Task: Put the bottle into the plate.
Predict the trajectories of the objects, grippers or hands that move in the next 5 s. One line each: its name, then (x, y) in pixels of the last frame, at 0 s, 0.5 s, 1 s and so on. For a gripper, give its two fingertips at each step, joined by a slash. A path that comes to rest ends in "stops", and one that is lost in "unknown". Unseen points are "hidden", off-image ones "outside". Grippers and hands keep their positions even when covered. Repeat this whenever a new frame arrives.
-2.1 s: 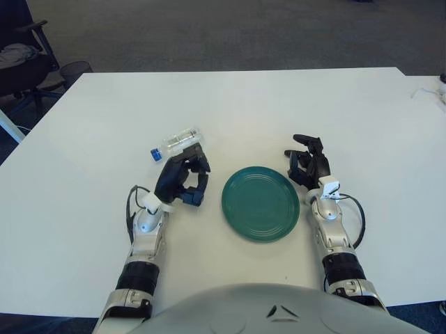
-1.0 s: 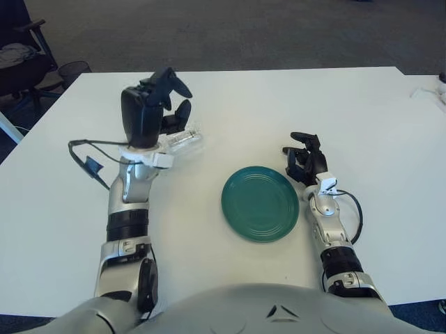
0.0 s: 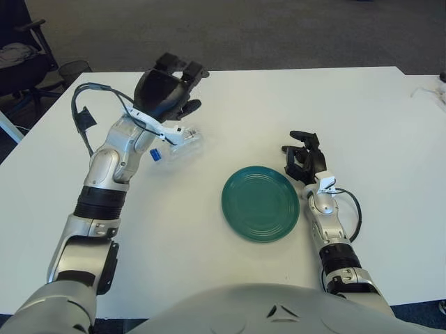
left gripper: (200, 103)/(207, 74) (194, 133)/(203, 97) (186, 127)/(189, 96) (176, 129)/(177, 101) (174, 128)/(177, 96) (176, 129)/(179, 99) (178, 131)/(182, 105) (178, 133)/(184, 109) (177, 137)/(186, 114) (176, 145)/(188, 123) (175, 153)/(189, 131)
right gripper: (289, 148)/(291, 133) (289, 148)/(290, 134) (283, 145)/(285, 132) (283, 145)/(285, 132) (282, 143)/(283, 136) stops

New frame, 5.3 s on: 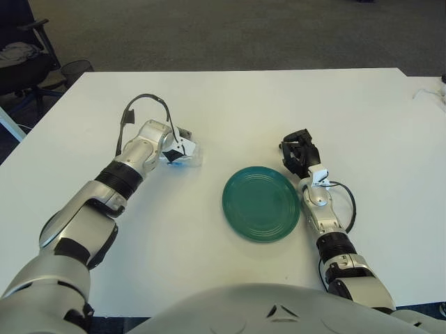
clear plastic bottle with blue cap: (177, 154) (179, 150) (178, 150) (174, 151) (172, 148) (170, 145) stops
left gripper: (175, 157)/(190, 136) (178, 154)/(194, 131) (176, 152)/(194, 130) (171, 155)/(189, 130) (175, 151)/(185, 128) (179, 147)/(181, 126) (181, 150)/(179, 128) stops

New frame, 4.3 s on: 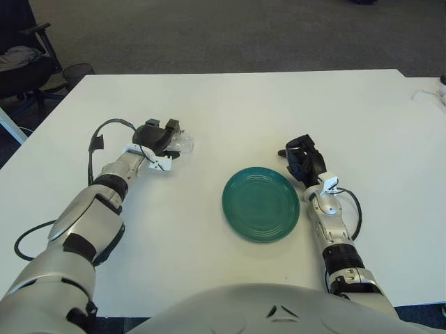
clear plastic bottle with blue cap: (169, 142) (169, 142) (169, 141) (177, 142) (187, 142) (192, 139) (191, 129) (206, 98) (223, 127) (240, 155) (243, 170)
left gripper: (179, 154)/(178, 129) (179, 153)/(178, 129) (178, 152)/(178, 129) (186, 153)/(185, 129) (196, 154)/(194, 129) (201, 151)/(199, 125) (201, 142)/(199, 115) (210, 118)/(213, 82) (222, 146)/(233, 110) (235, 174)/(254, 138) (233, 187)/(257, 155)

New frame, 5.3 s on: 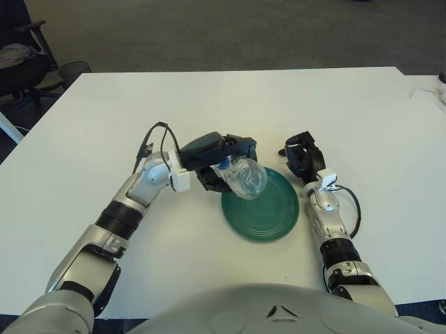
clear plastic bottle with blue cap: (240, 175) (239, 175) (242, 177) (254, 182) (258, 190) (261, 193) (263, 189) (261, 187) (253, 190) (250, 192) (249, 192)
left gripper: (231, 189)/(255, 160) (229, 189)/(254, 163) (232, 190)/(258, 164) (241, 194)/(269, 168) (244, 200)/(273, 176) (247, 202)/(277, 180) (251, 199)/(278, 176) (250, 198)/(279, 170) (241, 202)/(281, 164) (237, 204)/(283, 159) (236, 205)/(285, 156)

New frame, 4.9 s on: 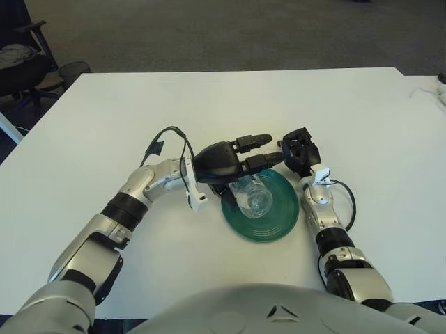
clear plastic bottle with blue cap: (249, 193) (252, 190) (257, 189) (261, 184) (261, 189) (258, 198) (255, 206) (252, 213) stops
left gripper: (236, 205)/(285, 156) (238, 201)/(287, 155) (241, 198)/(292, 157) (243, 186)/(305, 160) (241, 189)/(309, 166) (240, 189)/(307, 168) (238, 189)/(304, 170) (237, 188)/(302, 172) (237, 186)/(300, 171) (228, 181)/(289, 162) (211, 156)/(264, 117)
right gripper: (282, 142)/(284, 138) (285, 140)/(282, 132) (289, 140)/(282, 125) (287, 135)/(283, 115) (281, 141)/(273, 120) (279, 144)/(274, 121) (278, 147)/(274, 121) (278, 149)/(276, 122) (283, 147)/(283, 128) (284, 147)/(286, 134) (291, 146)/(290, 140)

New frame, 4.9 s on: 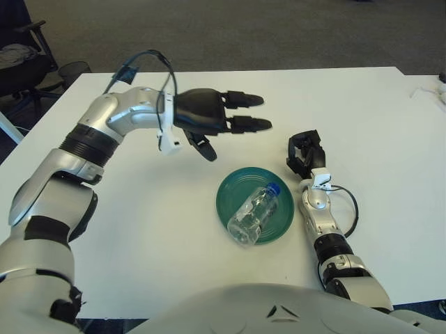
left gripper: (214, 159)/(271, 125) (201, 142)/(235, 85) (189, 135)/(211, 74) (178, 135)/(195, 81) (167, 134)/(179, 88) (168, 135)/(176, 102) (178, 137)/(181, 120) (189, 141)/(189, 135) (198, 147)/(199, 142) (199, 150)/(200, 145) (200, 153)/(202, 148)

